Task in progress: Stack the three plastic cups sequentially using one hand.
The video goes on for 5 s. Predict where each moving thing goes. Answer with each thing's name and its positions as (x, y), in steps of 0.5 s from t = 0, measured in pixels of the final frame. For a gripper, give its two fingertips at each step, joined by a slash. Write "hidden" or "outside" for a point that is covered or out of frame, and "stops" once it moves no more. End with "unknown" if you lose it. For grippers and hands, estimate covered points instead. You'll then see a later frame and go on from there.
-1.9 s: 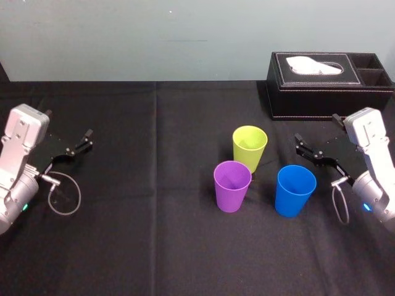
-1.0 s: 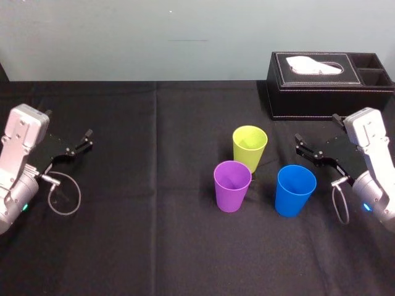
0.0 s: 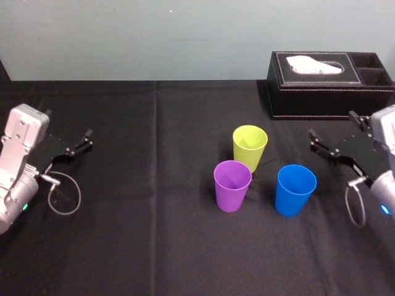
blue plastic cup: (294, 190) (294, 190) (294, 190) (294, 190) (294, 190) (293, 189) (290, 188) (290, 180) (284, 151) (273, 119) (260, 106)
robot's right gripper: (311, 130)/(348, 114) (335, 179)/(370, 161) (320, 218)/(352, 198) (289, 214)/(320, 194) (278, 197)/(310, 179) (271, 187)/(303, 169) (273, 186)/(301, 171) (275, 180)/(299, 167) (268, 153)/(291, 140) (254, 113)/(278, 100) (241, 99)/(264, 86)

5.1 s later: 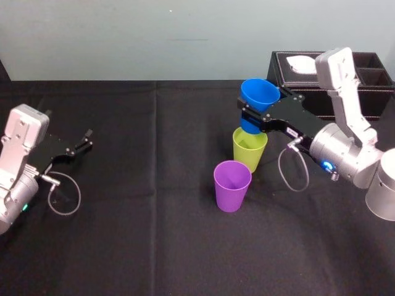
blue plastic cup: (258, 104) (255, 110) (252, 117) (251, 126) (250, 134) (249, 140) stops
robot's right gripper: (238, 100)/(261, 88) (235, 106)/(257, 93) (233, 117)/(255, 105) (233, 129)/(255, 117) (233, 130)/(254, 118) (230, 132)/(258, 116) (235, 128)/(265, 111) (260, 144)/(290, 126) (275, 182)/(305, 162) (258, 220)/(284, 195) (235, 218)/(260, 192)

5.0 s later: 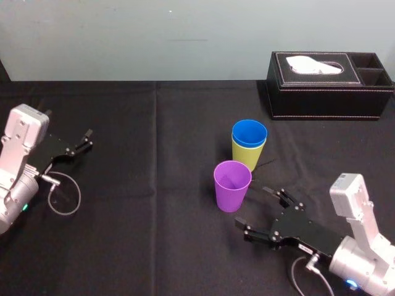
purple plastic cup: (231, 185) (231, 184) (231, 184) (231, 184) (231, 182) (233, 174) (239, 151) (245, 127) (251, 111) (253, 121) (252, 128)
robot's right gripper: (235, 218)/(260, 192) (219, 200)/(245, 175) (209, 187)/(236, 164) (208, 186)/(234, 164) (210, 183)/(231, 165) (215, 172)/(236, 154) (228, 127)/(250, 110) (233, 100)/(256, 85) (234, 106)/(257, 93) (233, 117)/(255, 105) (233, 124)/(255, 111)

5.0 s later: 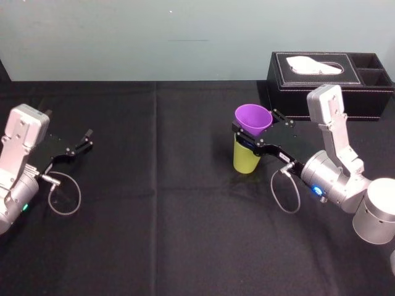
purple plastic cup: (252, 128) (251, 129) (249, 138) stops
robot's right gripper: (233, 124)/(255, 111) (231, 125)/(257, 109) (234, 121)/(264, 104) (266, 122)/(298, 106) (301, 134)/(338, 123) (295, 143)/(332, 131) stops

